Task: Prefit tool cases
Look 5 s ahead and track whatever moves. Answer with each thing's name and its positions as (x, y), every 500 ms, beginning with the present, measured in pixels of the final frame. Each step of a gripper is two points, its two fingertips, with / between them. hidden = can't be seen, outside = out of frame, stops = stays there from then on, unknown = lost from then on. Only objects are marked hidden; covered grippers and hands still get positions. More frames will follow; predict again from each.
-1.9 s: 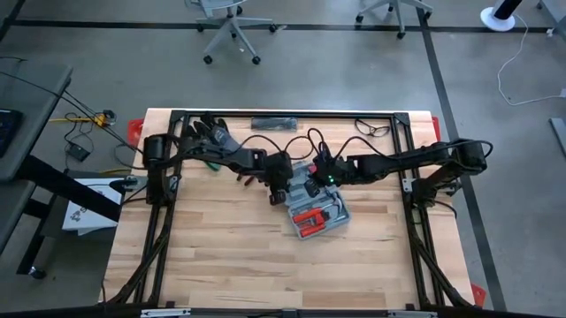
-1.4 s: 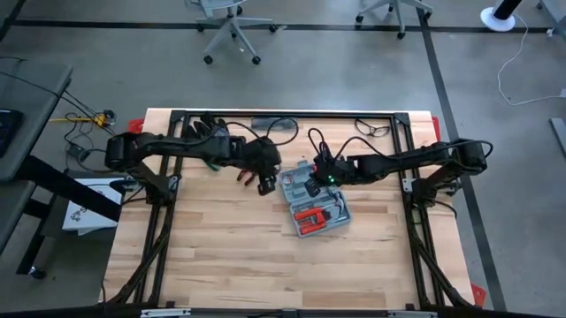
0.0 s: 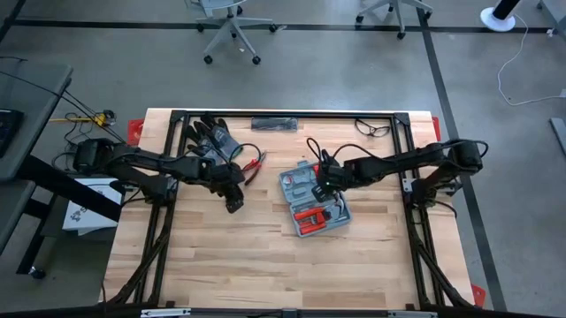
grey plastic tool case: (314, 199) (314, 199) (310, 204) (310, 204) (310, 204) (310, 204) (310, 204) (304, 200) (295, 194) stops
red tape measure: (318, 170) hidden (313, 178) hidden hidden (353, 161) stops
red-handled claw hammer: (317, 210) (317, 210) (314, 216) (314, 216) (314, 216) (314, 216) (314, 216) (308, 212) (297, 205) stops
robot's left gripper: (239, 191)/(243, 199) (239, 191)/(244, 199) (239, 191)/(244, 198) (239, 189)/(244, 196) (239, 189)/(244, 196) (248, 193)/(251, 200) (277, 191)/(278, 196) (281, 189)/(282, 194) (273, 175)/(274, 178) (282, 198)/(282, 201) (282, 205)/(282, 210)
robot's right gripper: (321, 185)/(327, 181) (322, 186)/(325, 185) (317, 173)/(317, 173) (353, 158)/(353, 158) (352, 157)/(354, 157) (334, 167)/(339, 165) (324, 203)/(328, 201) (323, 221)/(328, 219) (315, 216)/(319, 214) (313, 215)/(317, 212) (311, 213)/(316, 211)

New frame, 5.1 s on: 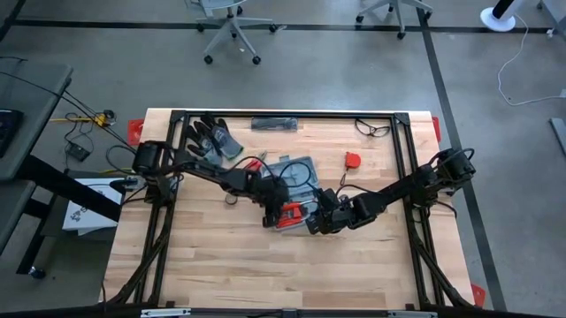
robot's right gripper: (312, 213)/(316, 211) (312, 213)/(317, 210) (313, 213)/(317, 210) (310, 212)/(315, 210) (318, 207)/(319, 206) (316, 203)/(316, 203) (311, 207)/(311, 207) (307, 210)/(307, 210) stops

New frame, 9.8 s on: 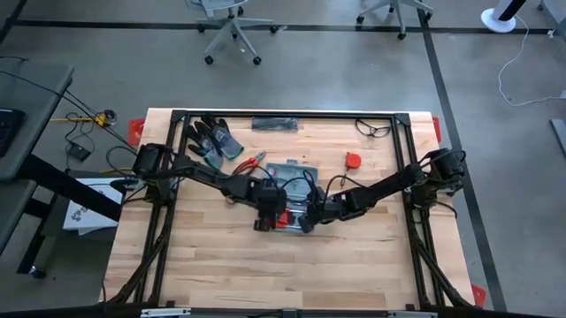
grey plastic tool case: (289, 198) (289, 203) (289, 208) (286, 210) (285, 210) (286, 208) (288, 204) (287, 201) (286, 201) (287, 201) (282, 205)
red-handled claw hammer: (287, 211) (287, 216) (287, 221) (285, 222) (285, 221) (287, 219) (289, 216) (288, 214) (287, 214) (288, 213) (283, 217)
robot's left gripper: (271, 211)/(271, 215) (272, 211)/(271, 214) (270, 218)/(270, 221) (269, 217)/(269, 217) (272, 220)/(272, 220) (270, 224)/(269, 227) (272, 223)/(271, 227) (276, 212)/(276, 217) stops
robot's right gripper: (307, 216)/(307, 216) (306, 217)/(306, 217) (303, 211)/(303, 211) (304, 212)/(304, 212) (301, 210)/(302, 210) (299, 209)/(299, 209) (297, 208)/(298, 208) (299, 205)/(299, 204) (305, 206)/(305, 206) (311, 206)/(312, 206) (307, 211)/(307, 211)

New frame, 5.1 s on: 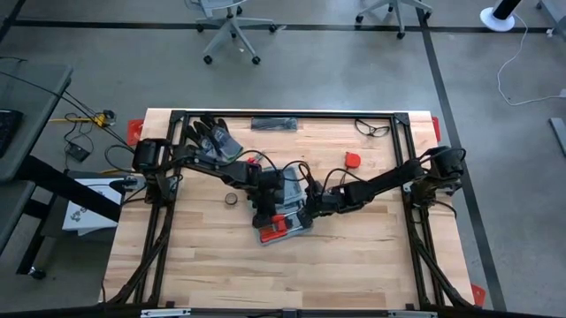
grey plastic tool case: (280, 206) (283, 198) (280, 199) (279, 199) (281, 198) (288, 200) (293, 202) (292, 206) (289, 211) (289, 214) (289, 216)
red-handled claw hammer: (282, 217) (283, 212) (281, 213) (280, 211) (281, 210) (290, 212) (295, 214) (293, 218) (290, 223) (291, 226) (292, 228)
robot's left gripper: (273, 215)/(272, 223) (269, 206)/(267, 218) (267, 215)/(265, 225) (266, 210)/(265, 219) (263, 207)/(262, 216) (268, 215)/(267, 223) (275, 220)/(275, 224) (278, 221)/(278, 225) (279, 227)/(280, 230) (278, 233)/(279, 237) (279, 235)/(280, 239)
robot's right gripper: (306, 211)/(306, 211) (306, 211)/(306, 211) (306, 211)/(306, 211) (304, 210)/(304, 210) (306, 210)/(306, 210) (306, 210)/(306, 210) (305, 209)/(305, 209) (303, 209)/(303, 209) (297, 218)/(297, 218) stops

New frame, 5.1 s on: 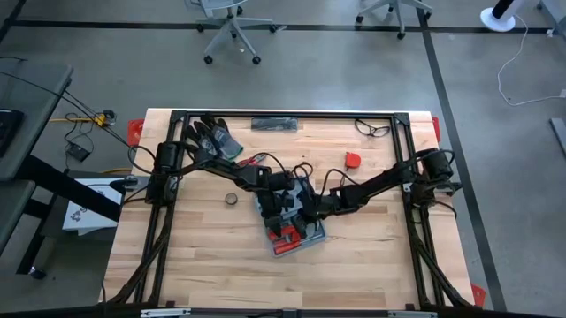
red-handled claw hammer: (292, 229) (295, 231) (295, 231) (295, 230) (293, 227) (289, 214) (249, 213) (221, 223) (216, 221) stops
robot's left gripper: (279, 235)/(280, 239) (281, 236)/(282, 240) (282, 235)/(283, 239) (283, 236)/(284, 239) (284, 237)/(285, 239) (282, 218)/(282, 219) (237, 206)/(237, 208) (196, 214)/(196, 218) (187, 211)/(189, 219) (234, 185)/(237, 193) (287, 207)/(285, 217)
robot's right gripper: (292, 216)/(292, 216) (291, 210)/(291, 210) (303, 235)/(303, 235) (294, 234)/(294, 234) (292, 230)/(292, 230) (296, 228)/(296, 228) (295, 226)/(295, 226) (295, 226)/(295, 226) (296, 226)/(296, 226) (298, 227)/(298, 227) (302, 218)/(302, 218)

